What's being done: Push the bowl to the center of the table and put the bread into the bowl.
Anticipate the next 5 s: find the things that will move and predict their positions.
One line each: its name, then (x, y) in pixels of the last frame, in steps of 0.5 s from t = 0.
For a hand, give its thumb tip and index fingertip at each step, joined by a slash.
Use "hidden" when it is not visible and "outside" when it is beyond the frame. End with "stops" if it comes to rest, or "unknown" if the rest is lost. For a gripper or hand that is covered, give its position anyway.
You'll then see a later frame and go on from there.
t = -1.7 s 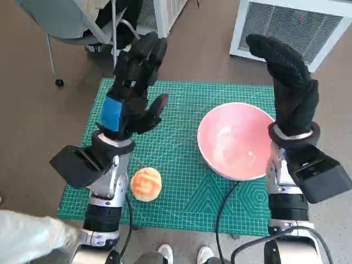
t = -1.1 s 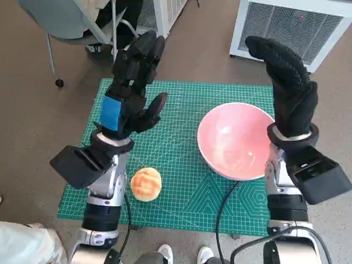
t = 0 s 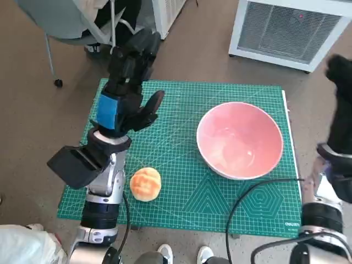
pink bowl: (240, 141) (240, 141) (239, 141) (238, 140) (223, 136) (207, 131) stops
hand on the left: (162, 92)/(158, 34) (159, 93)/(154, 36) (157, 93)/(151, 37) (154, 92)/(148, 37) (146, 95)/(139, 39) (137, 98)/(130, 43) (120, 111)/(113, 57) (97, 129)/(88, 80) (93, 151)/(86, 104) (100, 173)/(99, 127) (104, 183)/(105, 139)
hand on the right: (351, 99)/(333, 58) (351, 117)/(333, 91) (337, 125)/(320, 111) (306, 117)/(286, 111) (283, 105)/(264, 101) (266, 93)/(246, 91) (279, 83)/(258, 79) (299, 75)/(267, 55) (302, 76)/(259, 44) (296, 80)/(248, 45) (291, 83)/(243, 48)

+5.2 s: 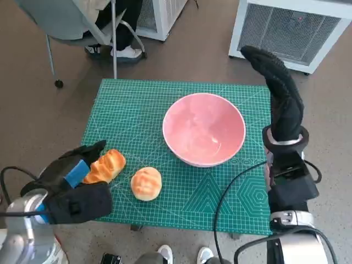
long ridged bread: (103, 170) (103, 170) (104, 163) (112, 150) (129, 125) (147, 100) (166, 91) (189, 108) (195, 139) (200, 140) (201, 140)
hand on the left: (105, 184)/(105, 141) (109, 181)/(107, 149) (113, 174)/(108, 143) (121, 162)/(115, 130) (136, 140)/(135, 105) (150, 118)/(154, 79) (166, 110)/(175, 72) (184, 122)/(200, 91) (186, 140)/(210, 114) (178, 142)/(201, 98) (156, 158)/(177, 107)
hand on the right: (289, 84)/(243, 50) (287, 87)/(242, 52) (285, 88)/(241, 52) (284, 88)/(240, 52) (284, 89)/(240, 53) (284, 90)/(240, 54) (285, 90)/(241, 53) (286, 89)/(243, 52) stops

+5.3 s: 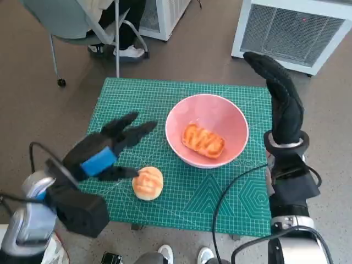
round bread bun: (146, 184) (146, 184) (147, 184) (147, 178) (145, 170) (152, 134) (185, 101) (201, 110) (194, 112) (200, 116) (206, 120)
hand on the left: (138, 174)/(156, 123) (137, 195)/(157, 150) (142, 205)/(162, 164) (146, 199)/(164, 164) (150, 187)/(165, 158) (157, 154)/(172, 119) (192, 122)/(208, 84) (205, 130)/(227, 94) (205, 134)/(228, 87) (197, 118)/(211, 66) (188, 102)/(193, 44)
hand on the right: (287, 91)/(245, 54) (287, 92)/(246, 55) (287, 92)/(244, 56) (287, 93)/(243, 56) (287, 93)/(244, 56) (286, 94)/(243, 57) (286, 94)/(242, 58) (287, 93)/(244, 56) (289, 94)/(245, 57) (300, 92)/(251, 51) (311, 90)/(256, 46)

